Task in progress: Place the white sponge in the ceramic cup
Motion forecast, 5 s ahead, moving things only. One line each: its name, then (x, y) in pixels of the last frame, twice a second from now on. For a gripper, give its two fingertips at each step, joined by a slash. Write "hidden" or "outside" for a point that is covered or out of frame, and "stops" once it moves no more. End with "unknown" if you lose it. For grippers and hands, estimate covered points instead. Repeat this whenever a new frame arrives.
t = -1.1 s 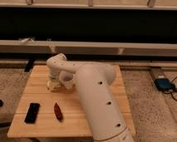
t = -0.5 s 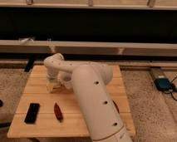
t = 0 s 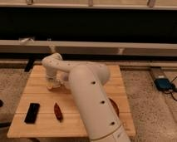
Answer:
white sponge: (50, 86) (49, 83) (46, 77) (44, 74) (47, 73) (48, 71) (50, 71) (54, 72) (58, 74) (59, 74) (61, 74)
robot's right gripper: (49, 89)/(49, 83) (48, 84)/(48, 83) (44, 78)/(44, 77) (43, 76)/(43, 75) (45, 73)/(45, 72) (46, 71)/(46, 70) (48, 70)/(49, 69) (53, 71)/(53, 70) (57, 73)/(57, 71) (56, 78)/(59, 66) (57, 80)/(62, 64)

